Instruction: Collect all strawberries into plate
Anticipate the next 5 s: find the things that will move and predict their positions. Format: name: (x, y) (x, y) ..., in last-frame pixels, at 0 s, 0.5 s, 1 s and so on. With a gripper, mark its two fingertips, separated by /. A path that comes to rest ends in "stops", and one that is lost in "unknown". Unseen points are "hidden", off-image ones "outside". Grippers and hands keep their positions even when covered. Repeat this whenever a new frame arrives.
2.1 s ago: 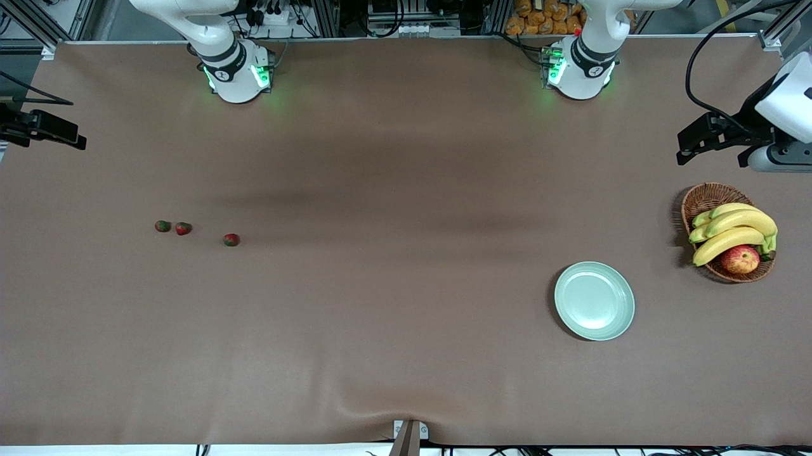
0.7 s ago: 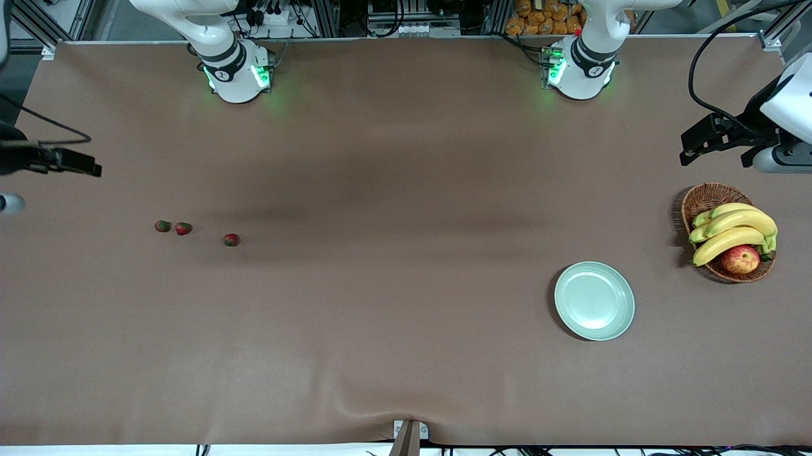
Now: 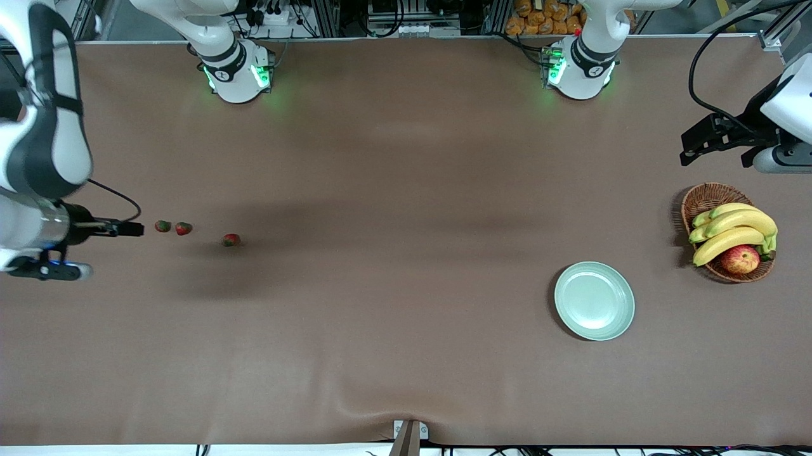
red strawberry: (183, 228) (183, 228) (183, 228) (183, 228) (183, 228) (183, 228) (183, 228) (183, 237) (202, 265) (291, 256) (343, 240)
robot's right gripper: (101, 226)/(142, 230) (136, 227)/(170, 231) (152, 224)/(184, 228) (160, 223)/(192, 227) (167, 221)/(196, 224) (172, 220)/(195, 223) (178, 223)/(191, 224) (178, 226)/(188, 228) (188, 263)/(200, 263) (288, 251)/(299, 248) (356, 231)/(366, 228)

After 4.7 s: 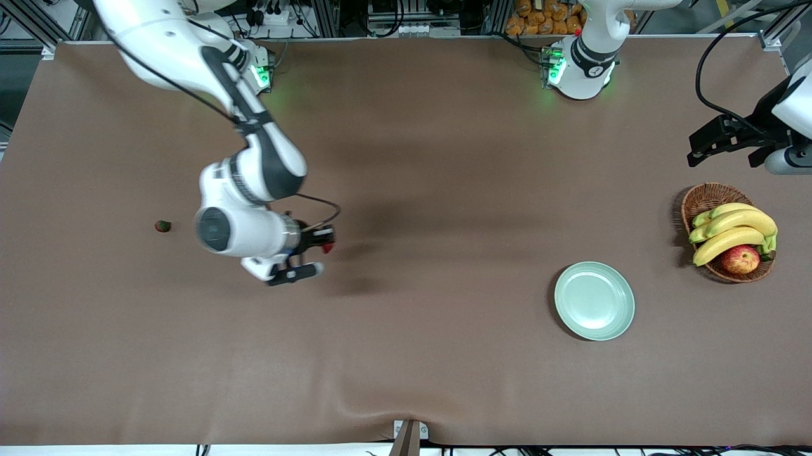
red strawberry: (326, 246) (354, 236) (371, 231) (372, 232) (372, 232) (372, 232) (372, 232) (372, 232) hidden hidden hidden
robot's left gripper: (691, 163)/(747, 162) (702, 169)/(756, 167) (692, 174)/(745, 172) (623, 196)/(670, 200) (603, 209)/(648, 212) (541, 229)/(582, 232) (437, 236)/(475, 237) (371, 230)/(406, 232) (360, 234)/(393, 237) (356, 231)/(388, 235) (360, 235)/(382, 238)
robot's right gripper: (321, 241)/(332, 238) (362, 229)/(372, 226) (367, 224)/(377, 221) (358, 228)/(380, 221) (309, 247)/(339, 241) (237, 252)/(270, 248) (203, 250)/(234, 247) (202, 244)/(232, 241) (208, 241)/(237, 239) (211, 240)/(238, 238) (220, 239)/(234, 238)

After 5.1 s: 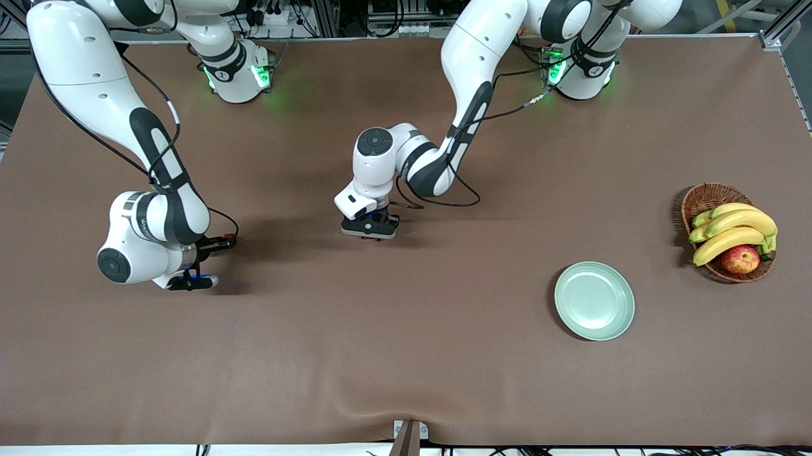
red strawberry: (231, 239) (223, 245) (227, 247) (267, 239) (328, 224) (369, 218) hidden hidden hidden (402, 223) (402, 223)
robot's left gripper: (362, 236)/(378, 238) (367, 244)/(378, 244) (448, 293)/(458, 288) (570, 320)/(578, 312) (618, 323)/(626, 313) (596, 303)/(604, 295) (611, 310)/(618, 302) (607, 313)/(614, 305) (600, 322)/(619, 300) (547, 316)/(576, 294) (444, 277)/(475, 259)
robot's right gripper: (221, 239)/(234, 238) (219, 247)/(229, 246) (215, 252)/(225, 250) (260, 243)/(271, 243) (324, 225)/(335, 224) (366, 219)/(377, 218) (380, 217)/(390, 215) (385, 221)/(397, 219) (368, 231)/(399, 226) (331, 249)/(365, 245) (281, 253)/(317, 250)

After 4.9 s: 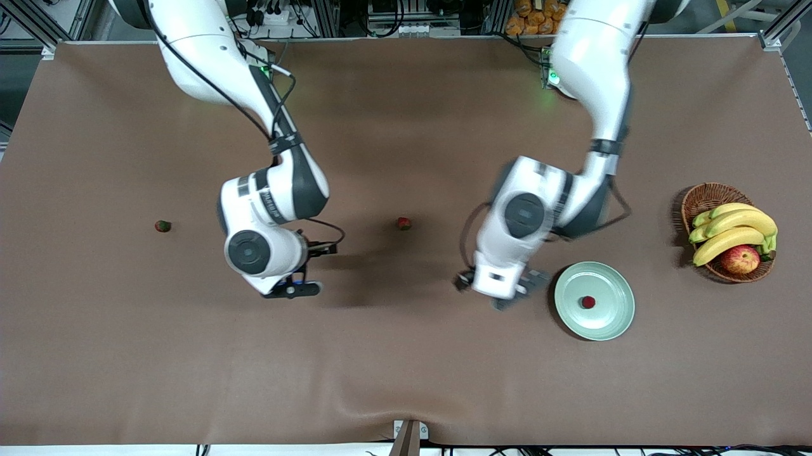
red strawberry: (402, 223) hidden hidden hidden hidden hidden hidden hidden (615, 298) stops
dark red strawberry: (162, 225) hidden hidden (162, 225) (162, 225) (162, 225) (162, 225) (162, 225) (162, 225) (158, 230) (163, 248)
robot's left gripper: (461, 284)/(492, 265) (396, 254)/(426, 239) (380, 237)/(410, 224) (384, 230)/(414, 219) (392, 227)/(413, 219) (402, 225)/(412, 220) (515, 296)/(523, 286) (609, 311)/(614, 300) (614, 304)/(619, 293) (613, 302)/(619, 292) (611, 311)/(626, 289)
robot's right gripper: (290, 251)/(326, 248) (247, 260)/(283, 257) (201, 265)/(238, 266) (155, 254)/(188, 257) (138, 245)/(172, 247) (134, 233)/(165, 234) (140, 230)/(169, 230) (147, 229)/(166, 228) (148, 227)/(164, 226) (152, 228)/(162, 227) (147, 254)/(159, 253)

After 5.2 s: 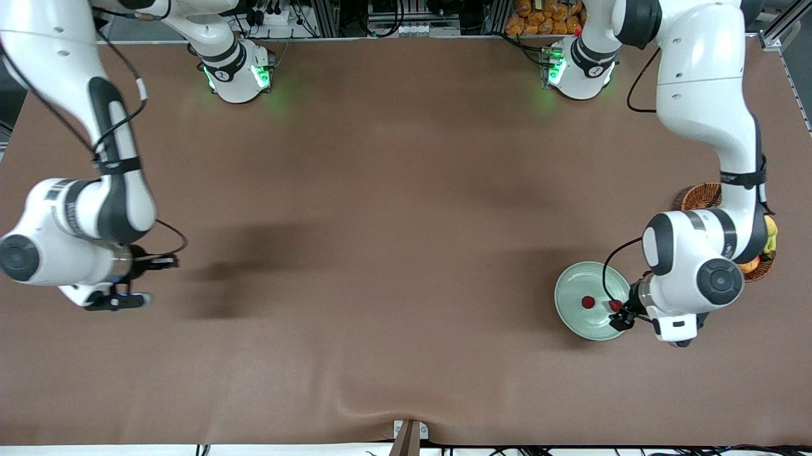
dark red strawberry: (169, 258) (257, 243) (346, 228) (372, 228) (380, 225) (381, 222) (382, 220) (383, 218) hidden hidden hidden
robot's left gripper: (615, 318)/(633, 290) (628, 318)/(649, 287) (606, 316)/(631, 287) (566, 307)/(596, 281) (504, 284)/(539, 266) (485, 277)/(517, 256) (422, 247)/(453, 225) (400, 247)/(424, 223) (376, 229)/(392, 201) (378, 224)/(392, 197) (378, 230)/(391, 204)
robot's right gripper: (164, 263)/(177, 262) (268, 248)/(281, 248) (337, 231)/(349, 230) (362, 234)/(373, 233) (359, 243)/(376, 241) (316, 256)/(348, 255) (217, 226)/(256, 226) (107, 172)/(151, 174) (39, 155)/(91, 155) (16, 151)/(73, 152) (20, 145)/(74, 146)

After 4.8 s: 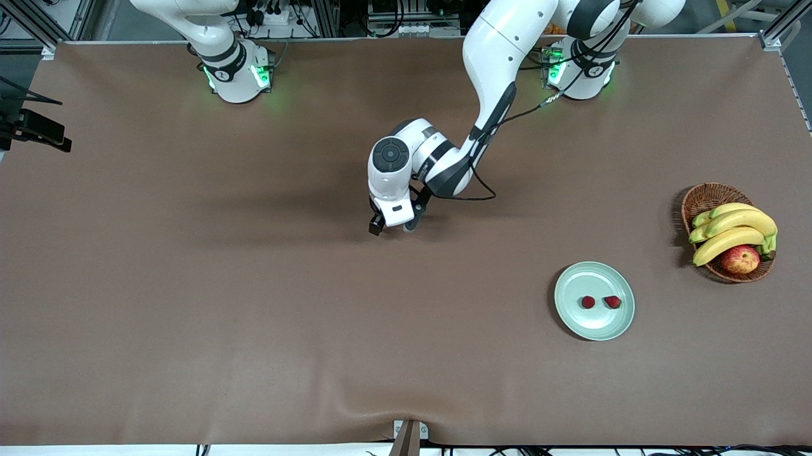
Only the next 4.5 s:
dark red strawberry: hidden hidden hidden hidden hidden (586, 294) (574, 286) stops
robot's left gripper: (379, 228)/(392, 201) (378, 229)/(391, 206) (378, 224)/(383, 216) (459, 277)/(461, 266) (580, 299)/(577, 287) (586, 302)/(583, 290) (577, 305)/(575, 289) (608, 316)/(609, 278) (678, 264)/(699, 232) (696, 177)/(742, 167)
robot's right gripper: (13, 146)/(69, 148) (33, 146)/(84, 144) (34, 133)/(87, 133) (37, 135)/(91, 135) (36, 135)/(90, 136) (50, 123)/(102, 122) (47, 123)/(98, 122) (39, 122)/(91, 122) stops

